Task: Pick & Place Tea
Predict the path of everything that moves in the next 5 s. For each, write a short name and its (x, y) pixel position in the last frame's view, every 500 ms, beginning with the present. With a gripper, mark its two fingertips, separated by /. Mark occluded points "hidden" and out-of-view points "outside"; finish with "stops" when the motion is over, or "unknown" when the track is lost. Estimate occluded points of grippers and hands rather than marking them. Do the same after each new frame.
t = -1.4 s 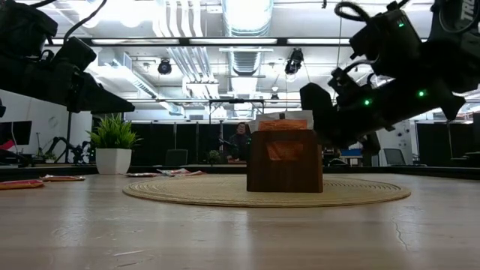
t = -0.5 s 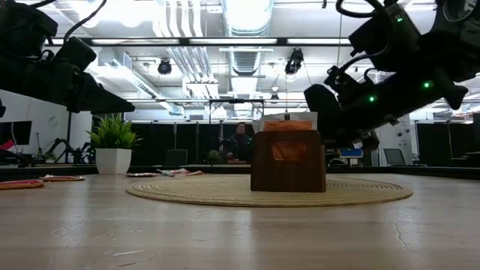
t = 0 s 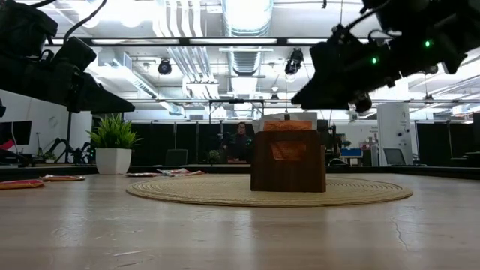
round woven placemat: (269, 190) (267, 190) (266, 190) (264, 191) (258, 189) (256, 192) (258, 196) stops
robot's right gripper: (292, 106)/(301, 110) (286, 119)/(286, 119) (291, 146)/(291, 146) (277, 144)/(277, 144) (283, 163)/(283, 163) (281, 166)/(281, 166) (281, 122)/(281, 122) (359, 70)/(359, 70) outside outside outside

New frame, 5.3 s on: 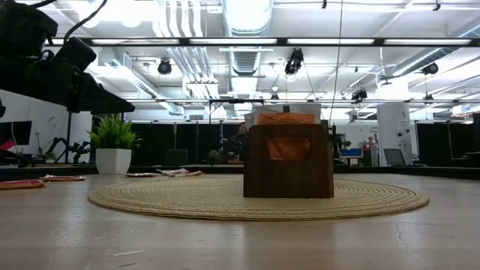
round woven placemat: (259, 197) (259, 197) (259, 197) (259, 197) (259, 197) (259, 197) (260, 194) (260, 193) (258, 192) (250, 191) (252, 196)
robot's right gripper: outside outside outside (430, 132)/(430, 132) (334, 103)/(334, 103) (297, 128)/(297, 128) (279, 153)/(281, 153) (275, 139)/(283, 137) (275, 134)/(283, 132) (274, 173)/(281, 169) (272, 141)/(276, 141)

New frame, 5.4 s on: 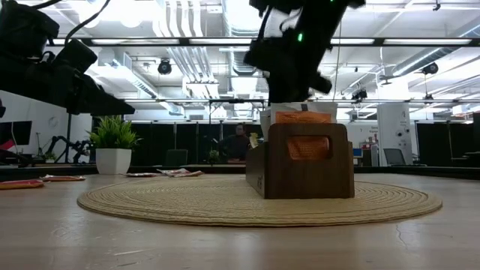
wooden tea box: (301, 161) (295, 161) (311, 160) (313, 161) stops
round woven placemat: (259, 200) (251, 199) (283, 197) (286, 197) stops
robot's right gripper: (270, 121)/(274, 121) (267, 163)/(270, 163) (275, 140)/(277, 140) (281, 110)/(281, 110) (301, 162)/(301, 162) (291, 100)/(291, 100) (256, 9)/(256, 9) outside (320, 30)/(320, 30) (350, 22)/(350, 23) outside

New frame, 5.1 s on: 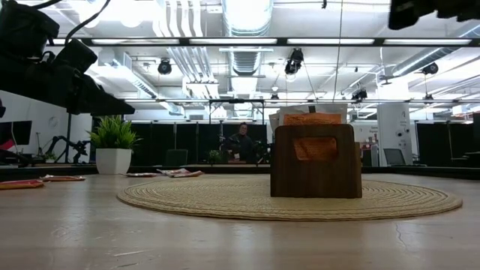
robot's left gripper: (131, 110)/(130, 110) (131, 110)/(130, 110) (131, 110)/(130, 111) (131, 110)/(130, 111) (132, 107)/(132, 106) (137, 83)/(137, 78) (133, 37)/(129, 19) (121, 8)/outside outside outside (96, 58)/(89, 24)
robot's right gripper: outside outside outside (420, 42)/(420, 42) (402, 56)/(402, 56) stops

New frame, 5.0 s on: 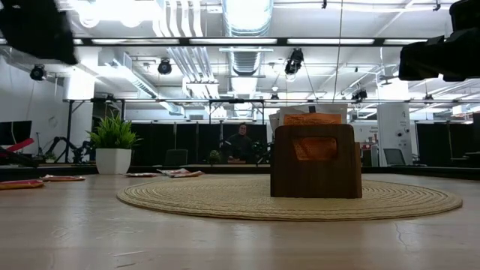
robot's left gripper: (96, 58)/(89, 24) outside outside outside outside outside outside (27, 119)/outside (37, 159)/outside (31, 176)/outside (4, 244)/outside

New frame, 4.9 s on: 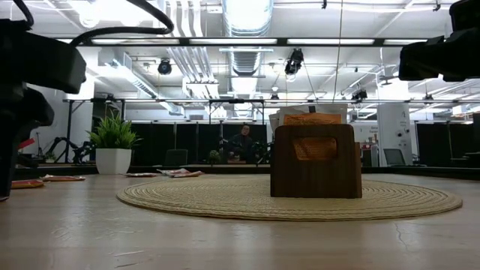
yellow and orange tea packet: hidden hidden hidden (223, 51) (255, 81) (283, 105) (292, 125) (290, 109) (294, 107) (297, 115) (299, 121)
robot's left gripper: (5, 240)/outside (40, 202)/(39, 202) (179, 60)/(179, 59) (239, 32)/(239, 32) (257, 67)/(257, 67) (293, 78)/(293, 78) (305, 101)/(305, 101) (300, 82)/(300, 82) (301, 77)/(301, 77) (307, 85)/(307, 85) (301, 90)/(302, 91)

